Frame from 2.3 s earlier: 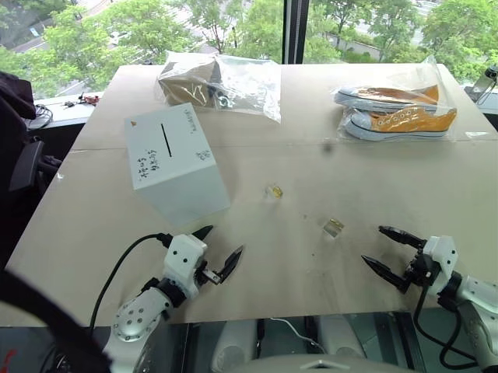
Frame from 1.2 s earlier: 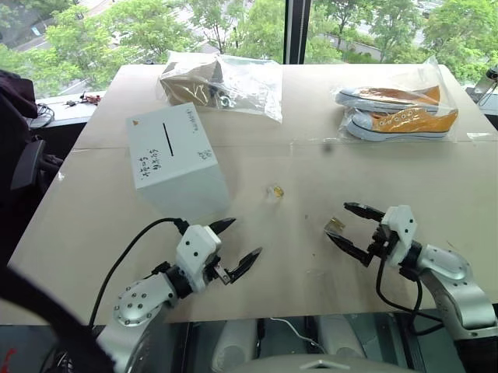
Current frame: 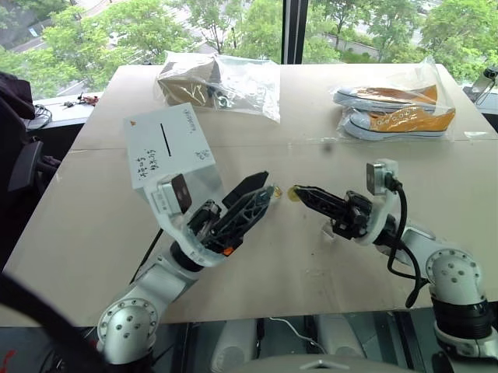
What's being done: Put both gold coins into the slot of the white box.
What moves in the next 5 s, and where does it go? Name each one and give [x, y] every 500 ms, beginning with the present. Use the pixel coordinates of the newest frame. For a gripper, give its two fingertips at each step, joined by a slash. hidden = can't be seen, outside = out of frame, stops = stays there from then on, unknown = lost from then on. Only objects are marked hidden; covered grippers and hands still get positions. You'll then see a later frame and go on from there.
gold coin: [295, 194] [287, 178] [284, 179] [284, 181] [283, 183] [281, 184] [273, 185] [254, 173] [217, 158] [181, 143] [161, 138]
left gripper: [268, 172]/[274, 187] [276, 177]/[278, 182] [278, 179]/[279, 182] [279, 181]/[281, 184] [279, 183]/[280, 185] [281, 185]/[282, 187] [272, 186]/[274, 189] [253, 176]/[254, 178] [217, 161]/[219, 162] [181, 146]/[184, 146] [161, 140]/[164, 140]
right gripper: [296, 186]/[294, 190] [289, 170]/[287, 175] [286, 171]/[284, 176] [287, 174]/[285, 178] [285, 175]/[282, 179] [282, 176]/[281, 181] [289, 169]/[287, 175] [309, 159]/[307, 166] [312, 146]/[310, 161] [315, 134]/[314, 156] [318, 128]/[317, 153]

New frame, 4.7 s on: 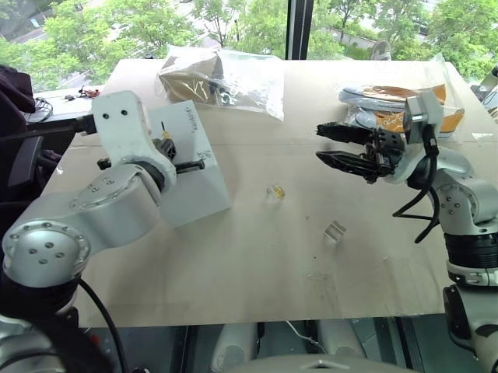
left gripper: [167, 140]/[170, 140] [157, 141]/[161, 140] [166, 138]/[170, 137] [163, 140]/[167, 139] [161, 143]/[165, 142] [147, 148]/[179, 141] [166, 133]/[207, 127] [204, 126]/[238, 128] [212, 173]/[242, 183] [220, 219]/[245, 237] [208, 214]/[231, 235]
right gripper: [317, 129]/[316, 154] [318, 127]/[317, 152] [323, 134]/[321, 159] [328, 131]/[325, 155] [328, 130]/[325, 154] [328, 129]/[325, 153] [329, 130]/[326, 152] [327, 143]/[323, 163] [314, 167]/[306, 186] [300, 192]/[290, 210] [276, 189]/[273, 194]

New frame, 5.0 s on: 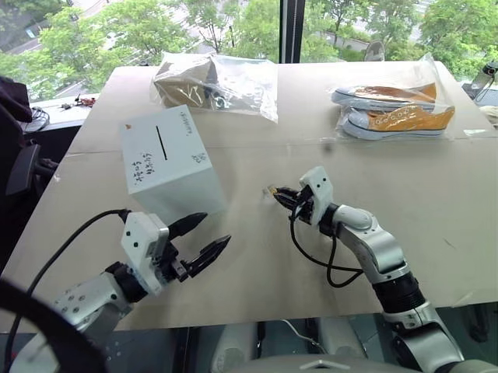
gold coin: [274, 191] [263, 182] [253, 179] [241, 177] [232, 165] [223, 138] [215, 108] hidden hidden hidden hidden
left gripper: [208, 214]/[231, 235] [208, 190]/[231, 201] [216, 175]/[230, 179] [226, 162]/[233, 166] [230, 148]/[233, 151] [218, 118]/[222, 121] [204, 93]/[207, 95] [166, 120]/[170, 120] [156, 128]/[160, 127] [149, 130]/[170, 127] [140, 132]/[185, 124]
right gripper: [276, 189]/[273, 194] [265, 179]/[263, 183] [255, 175]/[253, 180] [242, 173]/[241, 179] [243, 170]/[241, 178] [256, 165]/[251, 177] [280, 146]/[275, 166] [285, 133]/[282, 159] [288, 126]/[286, 154] [289, 124]/[287, 151] [290, 123]/[287, 150]

